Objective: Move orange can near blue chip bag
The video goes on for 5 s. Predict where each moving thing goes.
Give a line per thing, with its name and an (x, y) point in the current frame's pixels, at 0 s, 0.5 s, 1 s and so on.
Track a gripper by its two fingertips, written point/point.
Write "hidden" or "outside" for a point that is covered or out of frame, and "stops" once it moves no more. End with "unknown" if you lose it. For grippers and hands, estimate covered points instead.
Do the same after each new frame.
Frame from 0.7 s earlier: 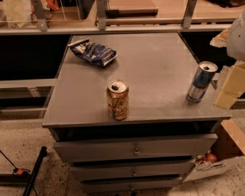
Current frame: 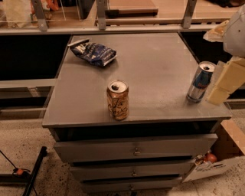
robot gripper: (207, 100)/(204, 38) (184, 100)/(185, 32) (161, 100)/(166, 26) (157, 102)/(164, 36) (146, 106)/(157, 48) (136, 110)/(150, 58) (129, 114)/(143, 64) (125, 116)/(139, 65) (119, 118)/(133, 67) (113, 117)/(126, 71) (109, 106)/(119, 81)

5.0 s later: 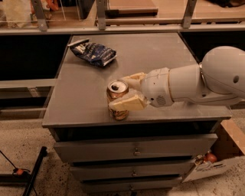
orange soda can: (118, 100) (120, 100) (122, 98) (123, 94) (125, 91) (129, 76) (133, 61) (131, 56) (125, 57) (121, 58) (120, 58)
robot gripper: (109, 106)/(119, 81) (111, 105)/(122, 82) (113, 102)/(124, 80) (114, 99)/(125, 77) (116, 95)/(127, 74) (120, 79)/(131, 60) (124, 62)/(136, 45) (122, 56)/(133, 41) (117, 56)/(127, 43) (112, 57)/(123, 45) (110, 58)/(124, 43)

